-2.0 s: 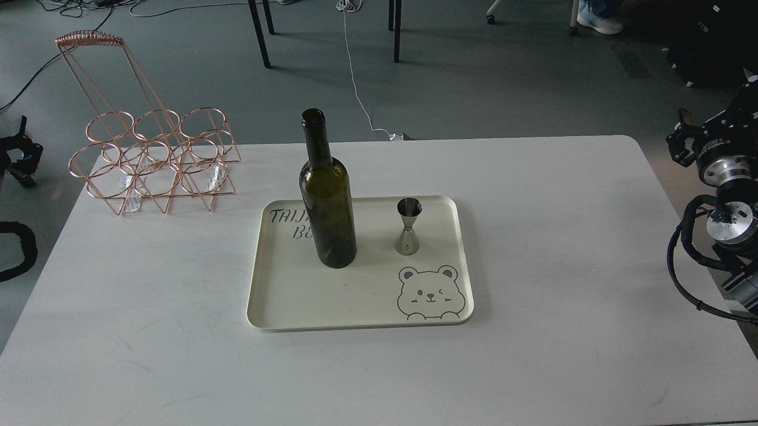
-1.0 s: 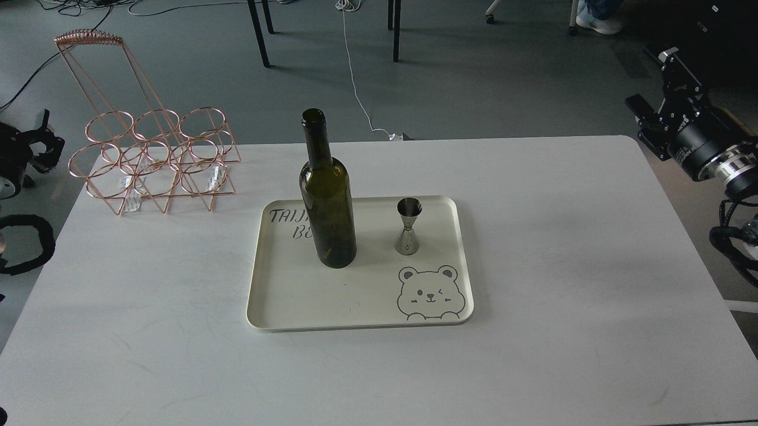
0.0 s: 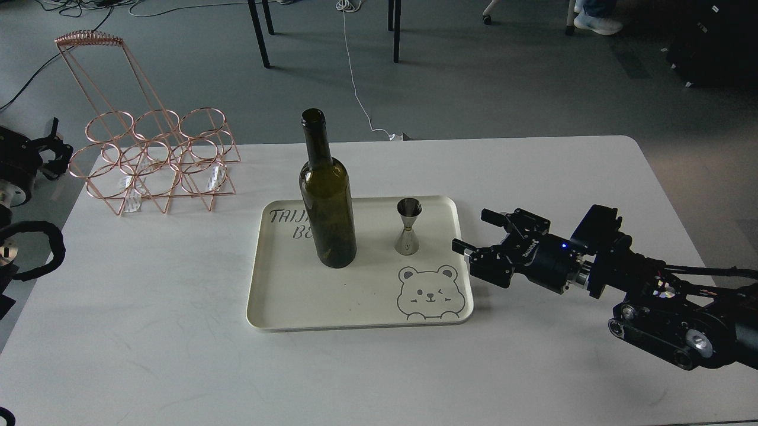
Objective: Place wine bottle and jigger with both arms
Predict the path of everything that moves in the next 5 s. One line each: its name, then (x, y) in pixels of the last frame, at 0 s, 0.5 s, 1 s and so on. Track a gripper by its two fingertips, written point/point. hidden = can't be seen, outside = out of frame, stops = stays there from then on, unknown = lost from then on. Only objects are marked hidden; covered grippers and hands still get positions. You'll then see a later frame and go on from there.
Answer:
steel jigger: (407, 226) (407, 226) (407, 226) (413, 227) (439, 210) (522, 186) (553, 203) (567, 219) (564, 226) stops
robot's left gripper: outside/(45, 118) outside/(40, 117) outside/(37, 117) outside/(35, 116) outside/(27, 114) outside/(17, 112) outside/(21, 111) outside/(20, 110) outside/(21, 110) outside/(20, 108) outside/(17, 103)
robot's right gripper: (444, 246)/(468, 221) (403, 240)/(422, 218) (393, 228)/(404, 216) (399, 226)/(399, 225) (420, 184)/(421, 183) (513, 158)/(514, 158) (555, 182)/(558, 181) (551, 194)/(560, 191) (547, 203)/(568, 196) (548, 219)/(581, 208) (558, 205)/(592, 194)

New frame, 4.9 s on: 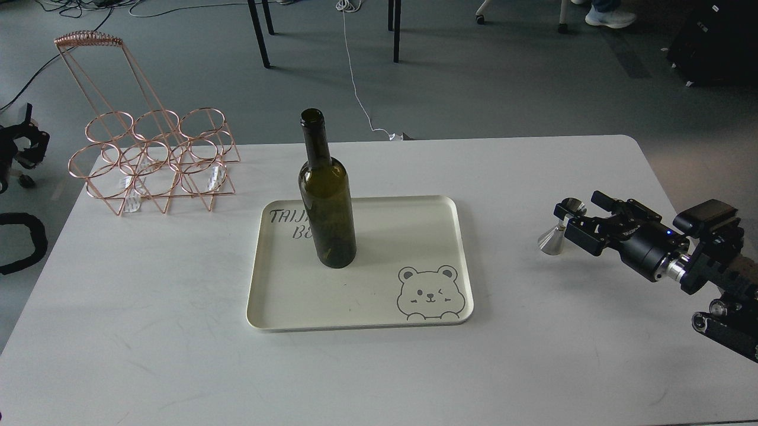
dark green wine bottle: (328, 198) (328, 198) (328, 198) (328, 198) (328, 198) (328, 198) (328, 198) (328, 198) (329, 196) (323, 179) (266, 140)
robot's left gripper: outside/(17, 103) outside/(13, 103) outside/(7, 44) outside/(115, 32) (280, 130)/(249, 108) (342, 156)/(311, 124) (337, 141)/(312, 120) (342, 152)/(324, 134) (339, 148)/(328, 138) (325, 116)/(319, 110) (239, 19)/(231, 13)
robot's right gripper: (558, 208)/(592, 197) (596, 85)/(631, 85) outside/(682, 23) outside/(697, 42) outside/(723, 29) outside/(725, 32) outside/(720, 33) outside/(721, 33) outside/(723, 31) outside/(731, 26) outside/(743, 24)

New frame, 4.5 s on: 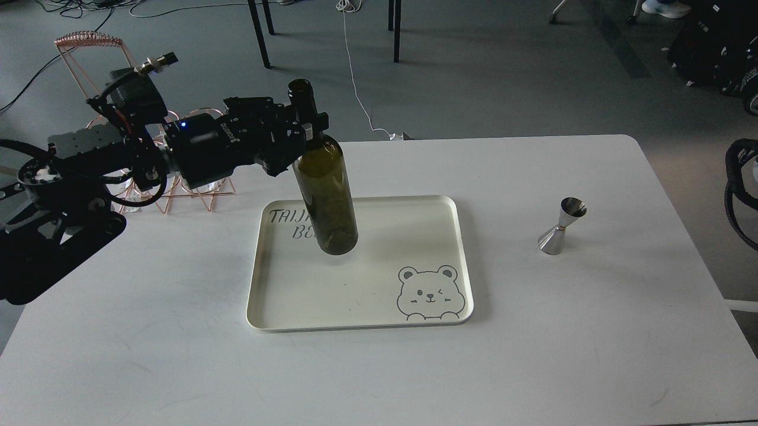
dark green wine bottle: (322, 178) (265, 140) (207, 101) (167, 80) (161, 86) (169, 97) (177, 115) (183, 133) stops
robot's left gripper: (325, 114)/(318, 108) (238, 18)/(229, 12) outside outside outside (149, 9)/(139, 7) (158, 44)/(147, 42) (172, 55)/(144, 48) outside outside outside
robot's right gripper: outside/(731, 25) outside/(743, 24) outside/(733, 61) outside/(731, 62) outside/(732, 64) outside/(734, 63) outside/(732, 63) outside/(732, 63) outside/(732, 62) outside/(744, 50) outside/(750, 57)

